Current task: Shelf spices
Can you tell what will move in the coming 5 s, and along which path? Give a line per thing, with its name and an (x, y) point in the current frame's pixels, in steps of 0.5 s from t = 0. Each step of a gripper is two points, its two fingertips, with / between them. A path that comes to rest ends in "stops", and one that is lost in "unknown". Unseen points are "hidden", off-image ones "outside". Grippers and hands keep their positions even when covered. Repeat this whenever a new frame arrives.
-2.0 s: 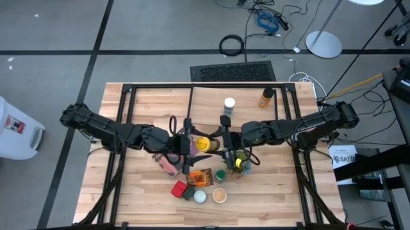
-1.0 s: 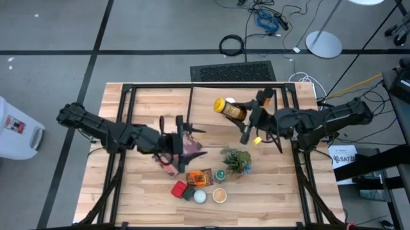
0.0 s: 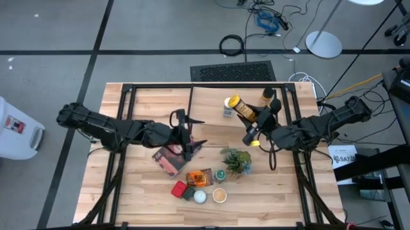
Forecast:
yellow-lidded spice jar: (243, 109) (249, 110) (249, 117) (242, 129) (237, 137) (233, 140) (229, 141) (227, 142) stops
robot's left gripper: (205, 122)/(207, 139) (209, 114)/(212, 130) (209, 116)/(212, 132) (212, 120)/(213, 137) (223, 120)/(222, 138) (228, 126)/(223, 145) (230, 129)/(225, 147) (228, 134)/(224, 147) (233, 138)/(229, 150) (239, 138)/(235, 150) (238, 139)/(234, 151)
robot's right gripper: (239, 114)/(246, 105) (245, 115)/(253, 108) (246, 121)/(253, 114) (239, 135)/(245, 127) (232, 143)/(237, 134) (229, 146)/(233, 136) (225, 148)/(228, 137) stops

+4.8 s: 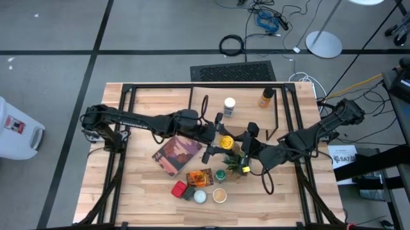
yellow-lidded spice jar: (229, 144) (227, 144) (232, 138) (238, 132) (254, 116) (261, 113) (260, 114) (257, 110) (253, 109) (251, 110) (249, 111)
robot's left gripper: (238, 139)/(234, 151) (237, 140)/(234, 152) (236, 136)/(231, 153) (220, 127)/(214, 146) (214, 135)/(210, 150) (214, 138)/(211, 151) (214, 138)/(211, 151) (214, 139)/(211, 153) (214, 141)/(211, 155) stops
robot's right gripper: (224, 151)/(228, 139) (223, 149)/(225, 142) (224, 146)/(226, 139) (233, 134)/(237, 127) (250, 117)/(256, 110) (256, 114)/(263, 109) (254, 114)/(260, 110) (250, 109)/(257, 106) (246, 108)/(253, 106) stops

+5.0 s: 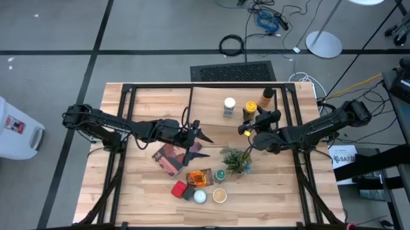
yellow-lidded spice jar: (249, 111) (249, 112) (249, 112) (249, 111) (248, 109) (246, 104) (242, 101) (236, 98) (234, 95) stops
white-lidded spice jar: (229, 107) (229, 107) (229, 107) (229, 107) (228, 107) (226, 106) (220, 103) (210, 103) (207, 102) stops
robot's left gripper: (213, 142)/(210, 156) (212, 143)/(209, 157) (212, 143)/(209, 157) (212, 147)/(208, 160) (210, 150)/(206, 164) (210, 151)/(206, 164) (208, 151)/(205, 164) (207, 152)/(203, 165) (205, 157)/(200, 170) stops
robot's right gripper: (244, 109)/(255, 105) (246, 111)/(257, 105) (229, 126)/(237, 117) (225, 121)/(235, 114) (226, 115)/(236, 109) (222, 111)/(231, 106) (219, 110)/(226, 104) (205, 111)/(213, 104) (201, 102)/(209, 97) (200, 105)/(208, 99) (201, 107)/(209, 101)

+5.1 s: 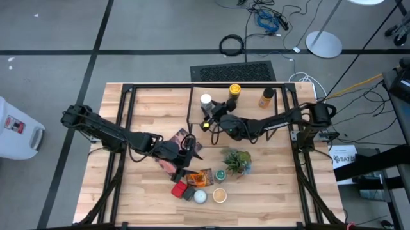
robot's right gripper: (202, 106)/(210, 100) (209, 104)/(217, 97) (212, 123)/(217, 115) (213, 122)/(214, 118) (212, 116)/(213, 115) (210, 113)/(210, 113) (205, 113)/(205, 113) (201, 113)/(201, 113) (208, 110)/(208, 110) (206, 107)/(206, 107) (206, 103)/(206, 103)

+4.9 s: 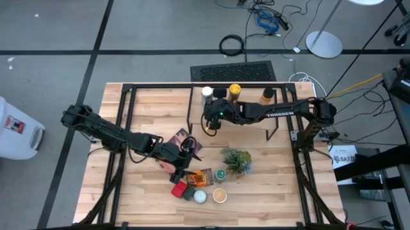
red-lidded spice container: (179, 189) (179, 189) (179, 189) (179, 189) (179, 189) (179, 189) (179, 189) (179, 189) (179, 188) (182, 181) (181, 173)
robot's left gripper: (201, 161)/(197, 173) (201, 160)/(197, 173) (202, 160)/(197, 173) (201, 161)/(197, 174) (194, 171)/(189, 183) (181, 185)/(175, 198) (178, 185)/(176, 199) (178, 184)/(181, 196) (176, 182)/(179, 194) (180, 172)/(181, 185) (181, 163)/(180, 175)
robot's right gripper: (206, 104)/(206, 104) (204, 101)/(204, 101) (204, 99)/(204, 99) (202, 109)/(202, 109) (207, 132)/(207, 132) (212, 147)/(211, 143) (214, 162)/(213, 154) (217, 172)/(215, 163) (219, 176)/(217, 166) stops

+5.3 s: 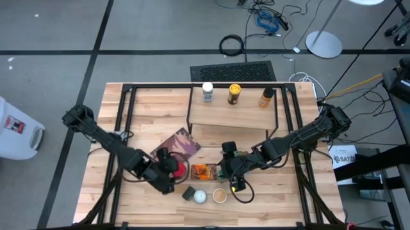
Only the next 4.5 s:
red-lidded spice container: (179, 170) (180, 170) (182, 170) (184, 171) (185, 175) stops
robot's right gripper: (220, 175)/(217, 166) (220, 175)/(217, 166) (220, 176)/(218, 167) (220, 176)/(217, 167) (221, 179)/(218, 169) (220, 180)/(218, 170) (221, 183)/(218, 173) (209, 180)/(207, 169) (204, 170)/(202, 160) (209, 186)/(205, 176)

